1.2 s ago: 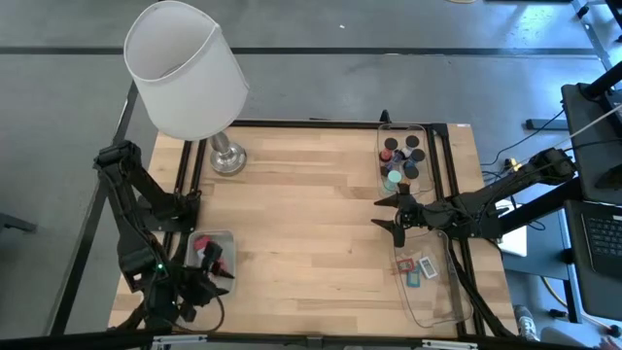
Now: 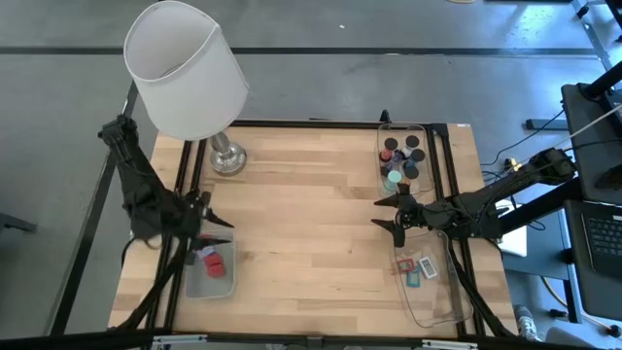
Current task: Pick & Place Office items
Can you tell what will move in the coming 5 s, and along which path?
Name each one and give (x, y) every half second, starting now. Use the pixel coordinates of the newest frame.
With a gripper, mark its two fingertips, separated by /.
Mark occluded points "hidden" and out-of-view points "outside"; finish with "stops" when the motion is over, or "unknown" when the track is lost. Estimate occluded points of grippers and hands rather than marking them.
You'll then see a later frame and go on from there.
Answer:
robot's left gripper: (234, 228)/(231, 241) (235, 218)/(231, 230) (243, 205)/(241, 216) (247, 191)/(247, 202) (246, 184)/(248, 195) (246, 184)/(248, 195) (246, 184)/(247, 195) (246, 184)/(247, 195) (242, 167)/(246, 176) (239, 160)/(243, 168) (239, 160)/(243, 168)
robot's right gripper: (371, 220)/(374, 204) (371, 220)/(374, 204) (371, 220)/(374, 204) (371, 220)/(374, 204) (371, 220)/(374, 204) (374, 216)/(376, 200) (388, 205)/(388, 190) (388, 205)/(390, 190) (395, 172)/(401, 162) (398, 164)/(406, 155) (398, 164)/(405, 155)

